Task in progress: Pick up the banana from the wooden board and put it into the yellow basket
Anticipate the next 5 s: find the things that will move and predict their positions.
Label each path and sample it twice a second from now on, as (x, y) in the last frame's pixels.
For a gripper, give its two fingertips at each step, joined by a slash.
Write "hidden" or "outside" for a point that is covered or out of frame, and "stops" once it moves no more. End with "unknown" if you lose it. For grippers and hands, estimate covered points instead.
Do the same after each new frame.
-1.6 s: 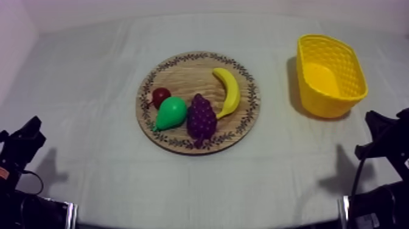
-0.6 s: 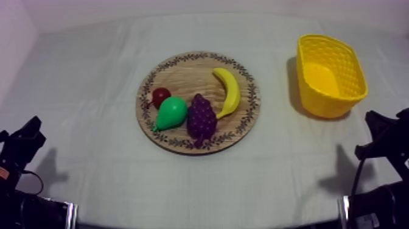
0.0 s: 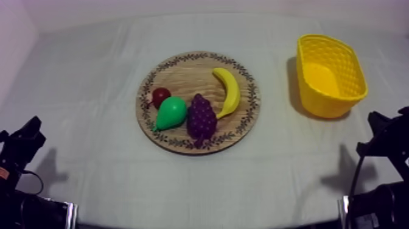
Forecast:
robot's right gripper: (370, 115)/(371, 115) (389, 66)/(391, 66) outside (241, 25)/(244, 25) (244, 78)/(247, 78) (238, 76)/(241, 75) (232, 78)/(238, 77) (215, 79)/(258, 68) (215, 86)/(257, 76) (213, 92)/(251, 82) (208, 91)/(244, 80)

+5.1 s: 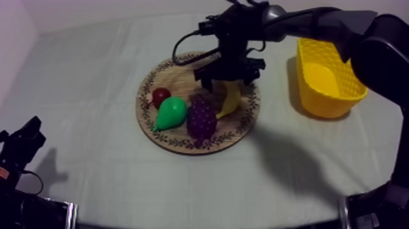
yellow banana: (231, 93) (233, 86) (235, 79) (236, 72) (277, 25) (331, 19) (351, 31) (341, 48) (334, 60) (331, 67) (329, 75)
robot's right gripper: (209, 92)/(243, 81) (220, 92)/(239, 87) (223, 94)/(236, 89) (225, 68)/(240, 64) (257, 17)/(273, 13) outside (344, 28)/(357, 28) (332, 44)/(345, 43) (322, 60)/(335, 59) (324, 60)/(335, 60) (318, 59)/(335, 59)

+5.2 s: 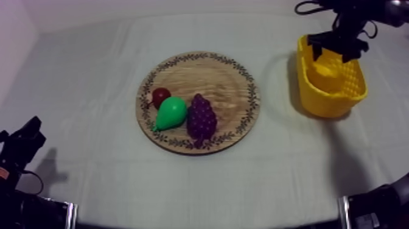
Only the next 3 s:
robot's right gripper: (310, 60)/(340, 60) (309, 57)/(344, 57) (323, 37)/(359, 40) (354, 21)/(381, 26) (379, 61)/(381, 61) (380, 101)/(381, 101) (375, 120)/(375, 120)

